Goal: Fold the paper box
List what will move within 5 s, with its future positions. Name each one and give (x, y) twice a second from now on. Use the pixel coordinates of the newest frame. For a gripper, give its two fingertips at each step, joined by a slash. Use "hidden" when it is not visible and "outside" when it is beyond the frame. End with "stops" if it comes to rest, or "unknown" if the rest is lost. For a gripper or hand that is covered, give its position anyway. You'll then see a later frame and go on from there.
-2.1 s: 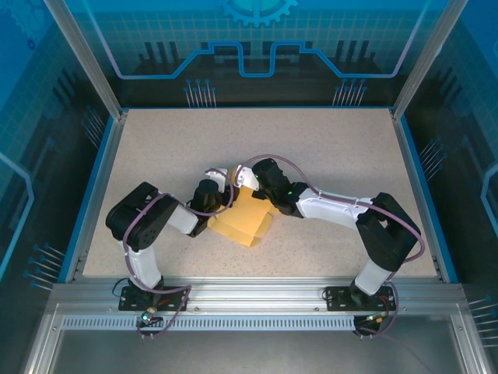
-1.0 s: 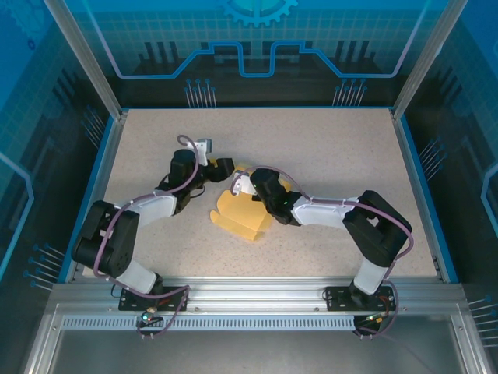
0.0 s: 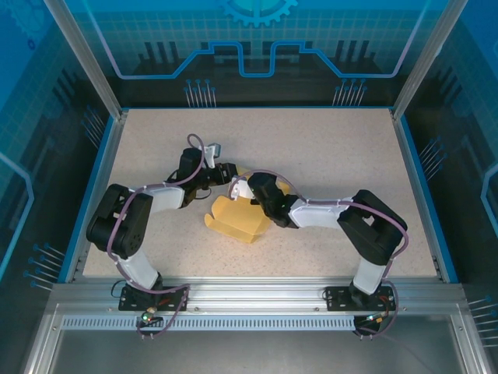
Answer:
robot's left gripper: (231, 171)/(237, 170) (229, 171)/(236, 169) (215, 177)/(227, 176) (224, 181)/(235, 183) (233, 176)/(239, 178) (235, 176)/(237, 177) (232, 177)/(234, 177) (224, 173)/(225, 173) (222, 179)/(223, 179) stops
robot's right gripper: (256, 176)/(256, 176) (255, 175)/(255, 175) (256, 173)/(256, 173) (256, 173)/(256, 173) (256, 173)/(256, 173) (257, 172)/(257, 172) (254, 173)/(258, 164) (255, 171)/(267, 158) (256, 169)/(272, 160) (257, 175)/(273, 168) (253, 179)/(268, 174)

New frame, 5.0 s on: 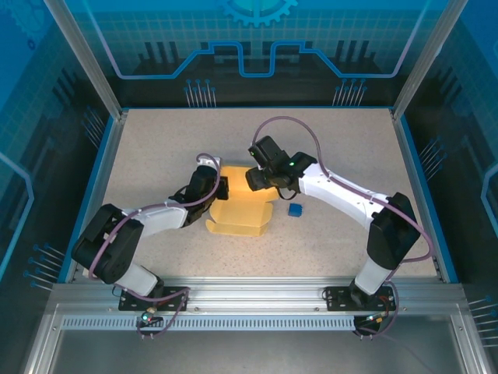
yellow paper box: (242, 199) (242, 198) (241, 196) (242, 196) (242, 196) (244, 197) (247, 196) (249, 196) stops
robot's left gripper: (222, 179)/(224, 179) (222, 174)/(223, 174) (222, 173)/(223, 173) (222, 173)/(223, 173) (222, 173)/(223, 174) (225, 174)/(226, 175) (227, 174)/(228, 174) (230, 173)/(231, 174) stops
robot's right gripper: (254, 179)/(268, 173) (251, 177)/(265, 170) (256, 181)/(271, 173) (261, 178)/(275, 170) (260, 177)/(275, 168) (262, 176)/(277, 168) (261, 182)/(275, 175) (255, 179)/(268, 173) (262, 182)/(276, 176) (269, 194)/(283, 188) (275, 198)/(289, 193)

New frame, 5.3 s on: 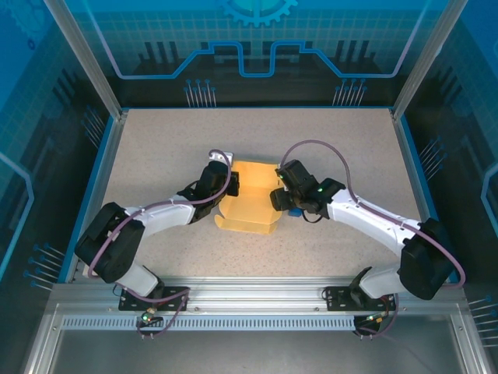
robot's right gripper: (277, 198)/(291, 194) (276, 198)/(290, 195) (270, 194)/(283, 189) (263, 195)/(275, 190) (268, 188)/(281, 180) (306, 180)/(317, 177) (293, 190)/(301, 188) (282, 190)/(291, 186) (278, 187)/(286, 183) (272, 182)/(279, 178) (277, 177)/(282, 175)

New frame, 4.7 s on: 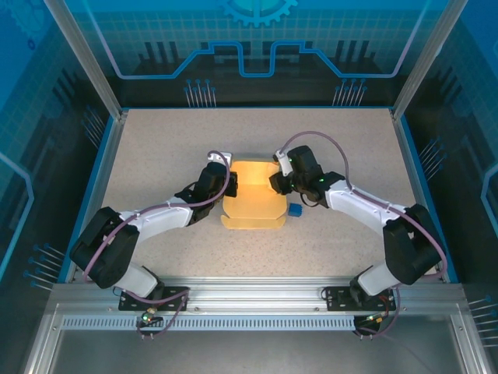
yellow paper box: (254, 195) (258, 194) (261, 194) (260, 194) (255, 196) (253, 198) (254, 197) (256, 196) (259, 196) (252, 197) (245, 198)
robot's left gripper: (231, 173)/(232, 174) (233, 174)/(234, 174) (234, 175)/(235, 175) (234, 174)/(235, 175) (233, 175)/(234, 175) (233, 176)/(234, 176) (233, 176)/(234, 176) (232, 176)/(233, 176) (232, 176)/(234, 176) (230, 177)/(231, 177) (219, 181)/(220, 181)
robot's right gripper: (273, 179)/(280, 176) (280, 174)/(283, 173) (283, 172)/(285, 171) (282, 172)/(285, 171) (277, 172)/(288, 168) (277, 174)/(290, 169) (278, 180)/(286, 178) (280, 176)/(283, 175) (280, 175)/(283, 174) (265, 178)/(280, 173) (267, 176)/(282, 170)

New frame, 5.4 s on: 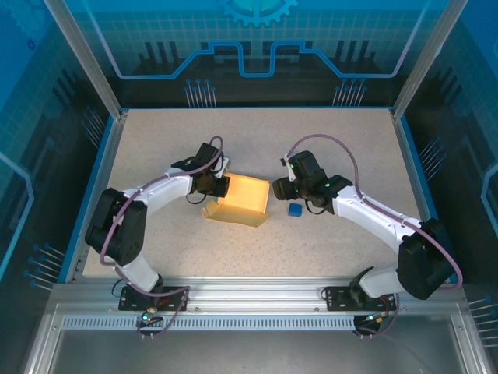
yellow paper box: (239, 199) (243, 197) (247, 195) (250, 194) (250, 194) (250, 194) (248, 196) (247, 198) (249, 197) (252, 193) (250, 193)
robot's left gripper: (223, 189)/(224, 189) (227, 192)/(229, 193) (232, 187)/(236, 188) (234, 177)/(244, 181) (226, 161)/(239, 165) (197, 162)/(214, 164) (184, 192)/(201, 191) (203, 203)/(216, 200) (216, 192)/(229, 189) (229, 175)/(241, 172) (224, 165)/(237, 163)
robot's right gripper: (278, 186)/(293, 182) (282, 194)/(297, 189) (284, 195)/(300, 191) (287, 194)/(303, 191) (285, 183)/(300, 181) (265, 184)/(278, 182) (263, 192)/(276, 190) (259, 200)/(271, 199) (258, 204)/(270, 203) (259, 206)/(271, 206) (271, 191)/(283, 186)

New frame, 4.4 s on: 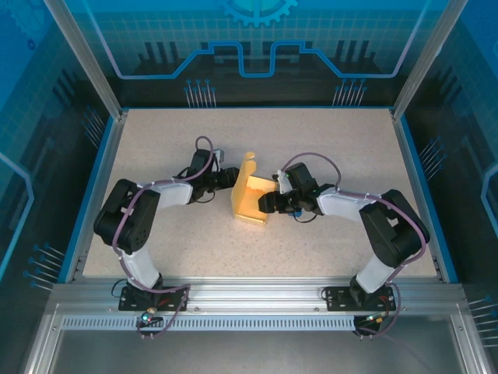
yellow paper box: (252, 193) (250, 193) (250, 192) (250, 192) (250, 191) (250, 189) (252, 186) stops
robot's left gripper: (227, 179)/(239, 176) (227, 166)/(239, 164) (216, 162)/(229, 161) (213, 162)/(226, 161) (212, 166)/(226, 165) (212, 168)/(225, 167) (211, 170)/(225, 170) (211, 170)/(225, 170) (211, 170)/(225, 170) (207, 178)/(221, 178) (203, 189)/(217, 187)
robot's right gripper: (259, 206)/(271, 206) (268, 199)/(281, 195) (269, 180)/(277, 171) (270, 185)/(273, 179) (271, 186)/(272, 183) (272, 187)/(273, 184) (274, 183)/(275, 182) (275, 183)/(278, 179) (272, 184)/(279, 177) (284, 184)/(296, 179) (289, 213)/(306, 211)

